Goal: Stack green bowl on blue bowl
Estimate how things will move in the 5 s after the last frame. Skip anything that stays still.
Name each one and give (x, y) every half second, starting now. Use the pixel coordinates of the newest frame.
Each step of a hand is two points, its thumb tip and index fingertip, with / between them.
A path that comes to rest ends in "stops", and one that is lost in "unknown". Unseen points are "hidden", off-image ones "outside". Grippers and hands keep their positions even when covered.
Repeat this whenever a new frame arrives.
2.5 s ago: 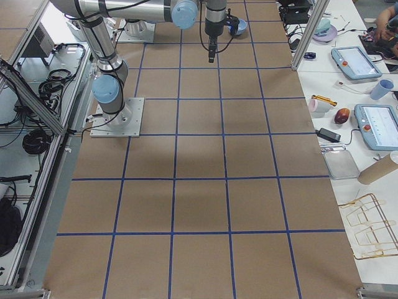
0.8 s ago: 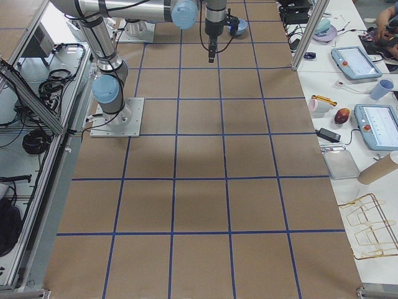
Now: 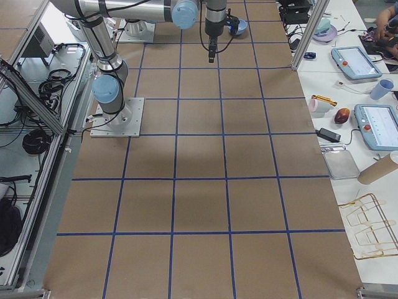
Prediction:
human hand: (393, 35)/(390, 39) (393, 35)/(390, 39) (389, 34)/(385, 40) (386, 34)/(381, 40) stops

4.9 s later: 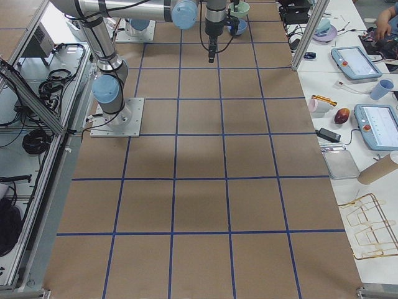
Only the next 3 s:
green bowl: (239, 9) (238, 17) (238, 24) stops

